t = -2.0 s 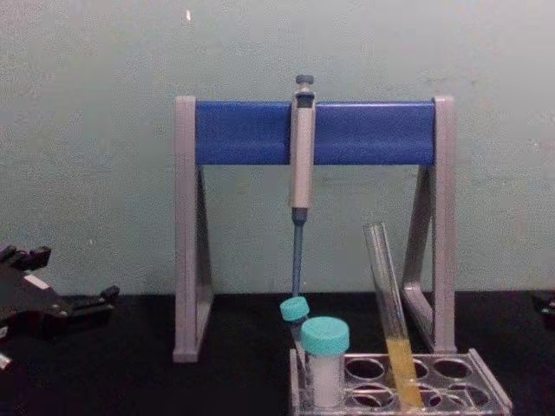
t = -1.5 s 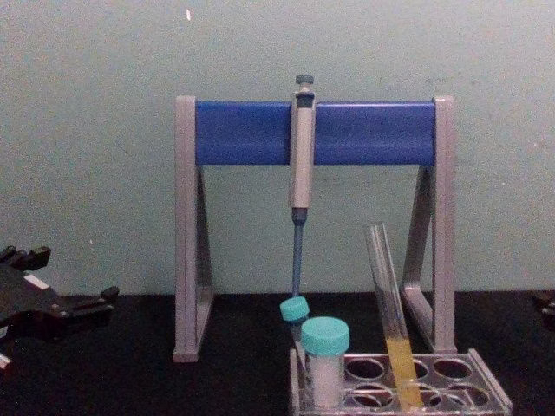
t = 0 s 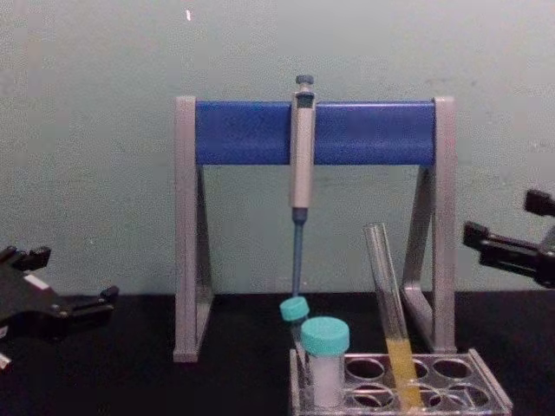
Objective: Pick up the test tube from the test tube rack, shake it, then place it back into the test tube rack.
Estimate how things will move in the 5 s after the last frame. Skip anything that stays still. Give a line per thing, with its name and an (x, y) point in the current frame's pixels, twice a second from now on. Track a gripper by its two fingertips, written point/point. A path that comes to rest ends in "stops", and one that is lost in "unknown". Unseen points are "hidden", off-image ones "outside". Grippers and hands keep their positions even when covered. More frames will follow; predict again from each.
robot's right gripper: (467, 230)/(527, 196) (392, 251)/(442, 218) (366, 280)/(415, 248) (357, 287)/(405, 256) (354, 294)/(402, 262) (354, 296)/(402, 261) (355, 295)/(402, 261) (362, 287)/(392, 266) (374, 281)/(386, 273) (374, 281)/(386, 273) (373, 275)/(384, 267)

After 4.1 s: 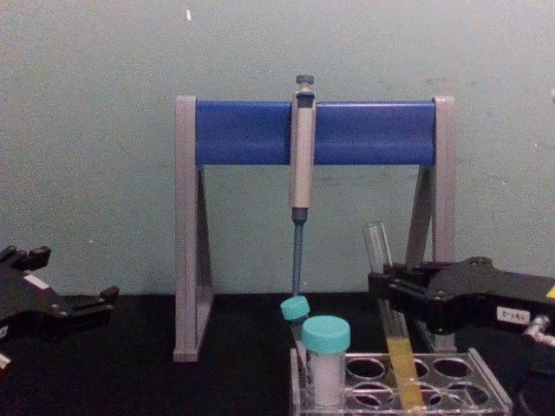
glass test tube with yellow liquid: (394, 321) (393, 317) (392, 313) (402, 270) (436, 221) (436, 213) (415, 218) (426, 224) (493, 237) (477, 221) (462, 205)
robot's right gripper: (374, 281)/(386, 273) (374, 281)/(386, 273) (372, 271)/(383, 262) (387, 221)/(399, 214) (431, 162)/(445, 156) (444, 168)/(458, 163) (409, 168)/(421, 162) (423, 169)/(432, 163) (483, 182)/(492, 175) (501, 168)/(514, 160) (454, 157)/(467, 152)

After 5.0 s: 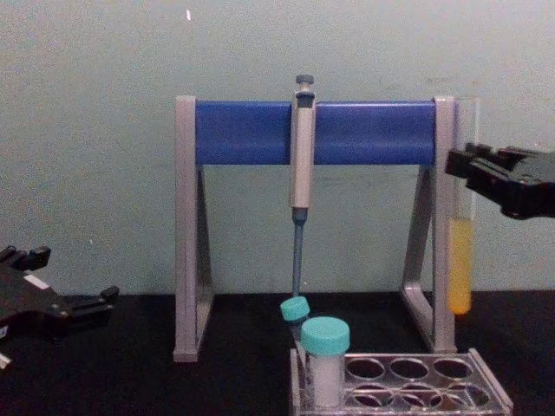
glass test tube with yellow liquid: (462, 205) (439, 211) (431, 214) (447, 211) (462, 209) (461, 210) (434, 218) (502, 230) (500, 216) (457, 203) (434, 208)
robot's right gripper: (454, 157)/(467, 152) (405, 149)/(415, 144) (447, 168)/(453, 162) (530, 179)/(538, 174) (505, 161)/(518, 155) (437, 153)/(448, 148) (431, 158)/(439, 153) (514, 171)/(520, 165) (498, 164)/(509, 157) (425, 149)/(435, 144) (430, 147)/(437, 143)

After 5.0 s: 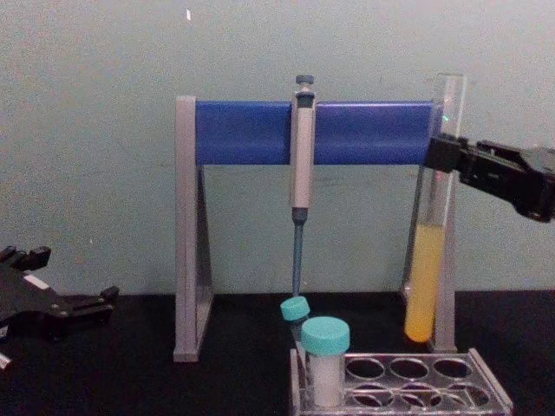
glass test tube with yellow liquid: (434, 208) (428, 224) (421, 241) (415, 255) (410, 262) (406, 275) (404, 291) (403, 304) (401, 315) (401, 320) (401, 321)
robot's right gripper: (430, 147)/(437, 143) (452, 162)/(459, 157) (418, 184)/(427, 178) (407, 202)/(416, 196) (400, 210)/(409, 203) (396, 227)/(405, 219) (394, 242)/(403, 235) (392, 256)/(400, 248) (389, 271)/(398, 263) (388, 278)/(397, 271) (387, 281)/(396, 273)

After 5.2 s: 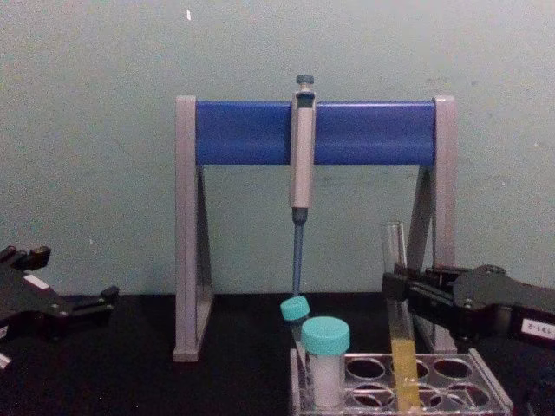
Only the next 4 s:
robot's right gripper: (388, 281)/(396, 273) (382, 284)/(398, 269) (373, 292)/(406, 262) (378, 282)/(414, 248) (448, 214)/(506, 192) (480, 300)/(545, 280) (479, 313)/(543, 294) stops

